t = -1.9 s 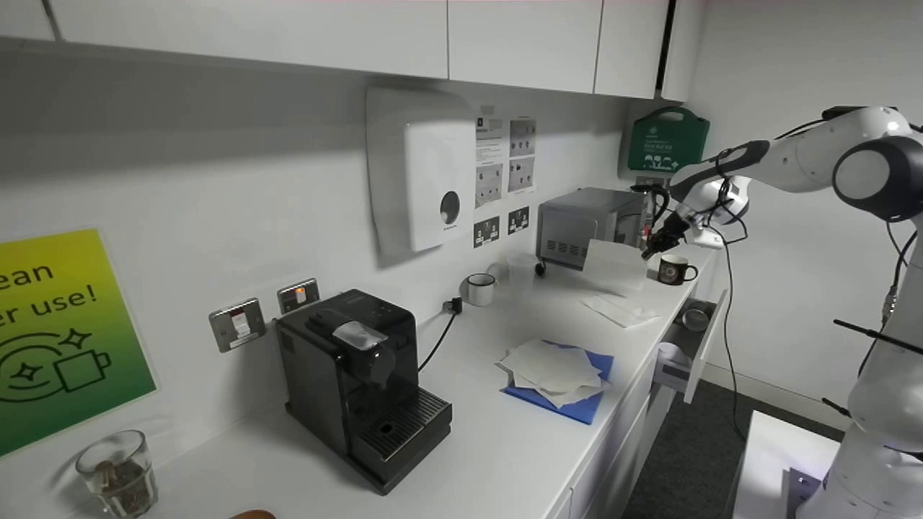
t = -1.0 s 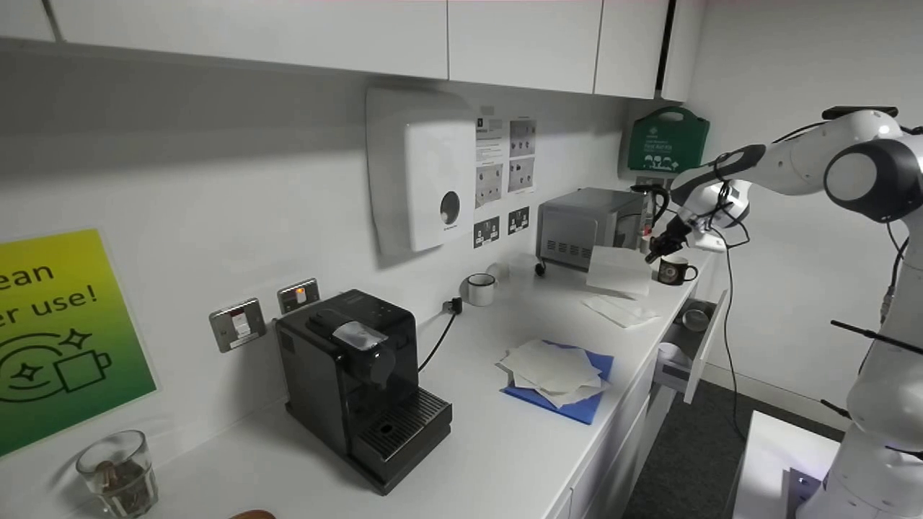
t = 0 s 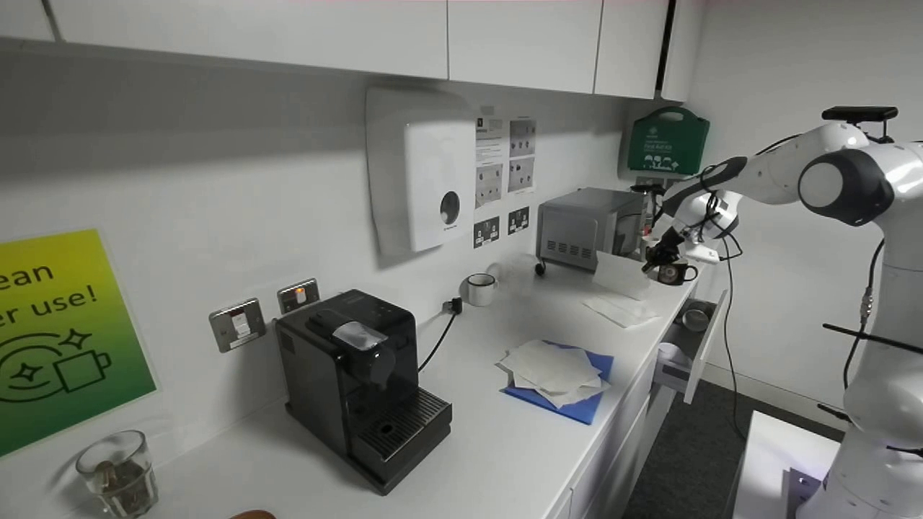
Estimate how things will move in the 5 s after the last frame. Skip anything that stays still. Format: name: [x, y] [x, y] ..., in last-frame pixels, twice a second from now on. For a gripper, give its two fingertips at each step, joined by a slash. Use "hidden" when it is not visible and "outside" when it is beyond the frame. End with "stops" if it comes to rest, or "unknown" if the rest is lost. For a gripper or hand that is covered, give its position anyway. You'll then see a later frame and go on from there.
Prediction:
white paper towel: [622, 275] [613, 281] [610, 287] [616, 292] [620, 295] [621, 299] stops
gripper: [645, 272]/[645, 271] [637, 280]/[636, 280] [635, 292]/[635, 292] [644, 301]/[644, 301] [651, 304]/[647, 305] [658, 302]/[644, 304] [665, 291]/[648, 293] [678, 283]/[661, 285] [668, 279]/[656, 287] [651, 279]/[640, 290] [642, 287]/[629, 298]

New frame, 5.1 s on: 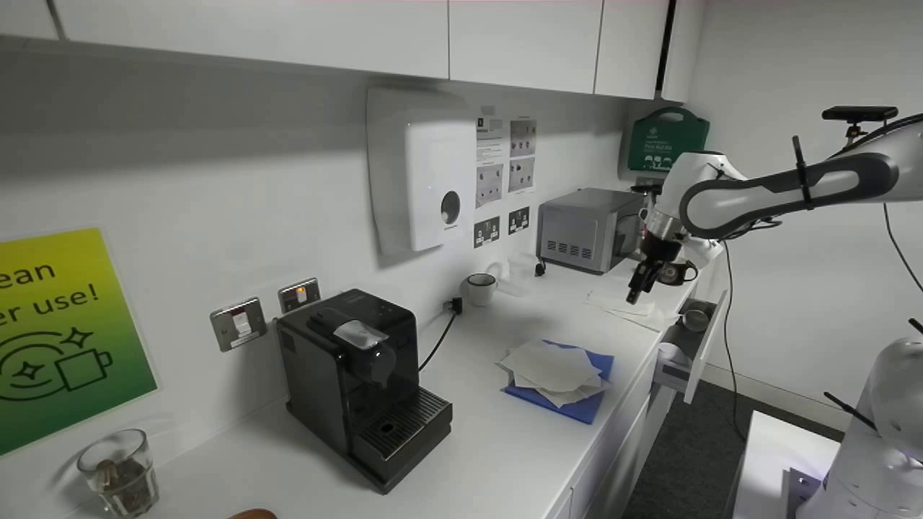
gripper: [644, 291]/[630, 302] [645, 291]/[631, 302] [638, 296]/[626, 308] [608, 308]/[604, 328] [584, 306]/[591, 332] [574, 317]/[586, 342] [569, 328]/[582, 353] [569, 329]/[582, 354] [564, 346]/[578, 372] [556, 364]/[573, 390] [555, 378]/[570, 401]

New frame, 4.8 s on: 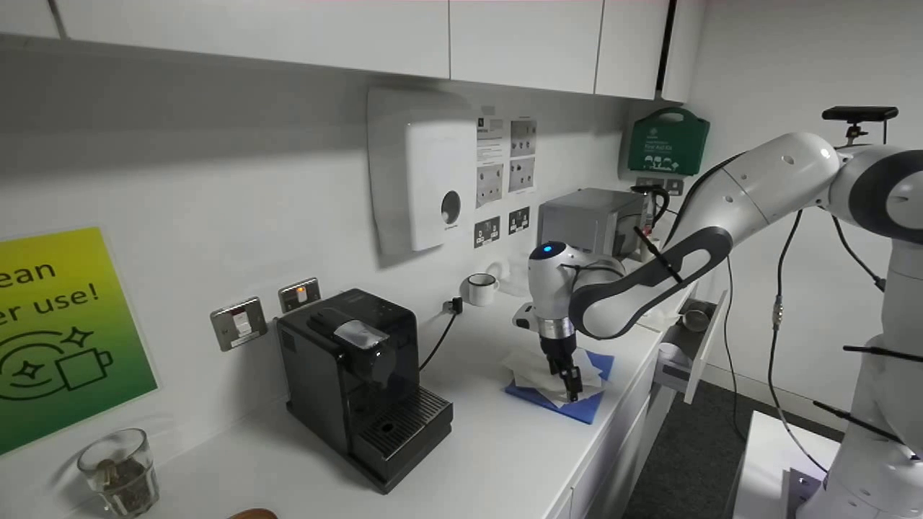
white paper towel: [549, 365] [551, 366] [549, 366] [547, 365] [546, 365] [545, 365] [545, 365] [545, 364] [550, 358] [562, 346] [572, 336]
gripper: [555, 373]/[572, 399] [555, 384]/[564, 398] [556, 391]/[557, 393] [551, 382]/[562, 399] [548, 371]/[563, 397] [549, 363]/[561, 385] [555, 374]/[559, 381] [558, 378]/[558, 378] [573, 354]/[573, 354] [599, 339]/[599, 339] [614, 333]/[614, 333]

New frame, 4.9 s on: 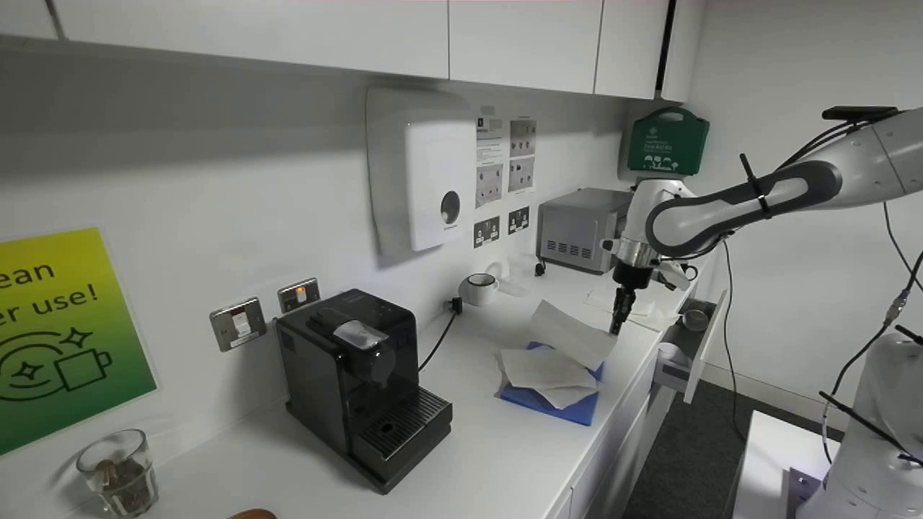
white paper towel: [571, 336] [581, 337] [591, 338] [598, 343] [598, 343] [598, 341] [597, 333] [605, 318] [624, 301] [644, 286] [665, 281]
gripper: [613, 334]/[613, 334] [615, 325]/[615, 325] [626, 309]/[626, 309] [627, 316]/[627, 316] [627, 317]/[627, 317] [627, 316]/[627, 316] [629, 305]/[629, 305] [640, 295]/[640, 295] [657, 274]/[657, 274] [672, 262]/[672, 262] [684, 257]/[684, 257]

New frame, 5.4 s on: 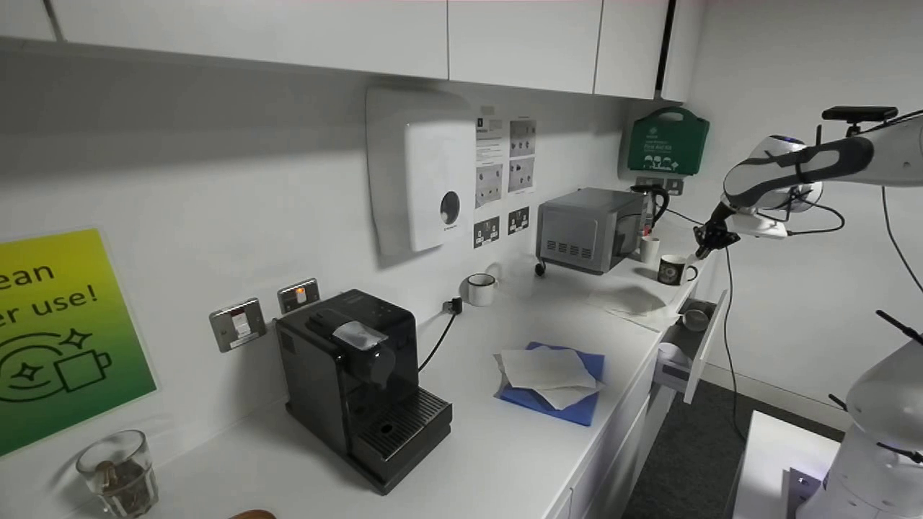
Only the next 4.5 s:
white paper towel: [681, 278] [672, 284] [663, 289] [652, 297] [652, 301] [662, 296] [673, 291] [683, 293] [697, 293] [694, 296]
gripper: [699, 257]/[699, 256] [706, 259]/[706, 260] [679, 265]/[679, 266] [655, 276]/[654, 276] [649, 277]/[649, 277] [677, 266]/[677, 266] [703, 266]/[703, 266] [716, 267]/[715, 267] [727, 269]/[727, 269] [715, 271]/[715, 271]

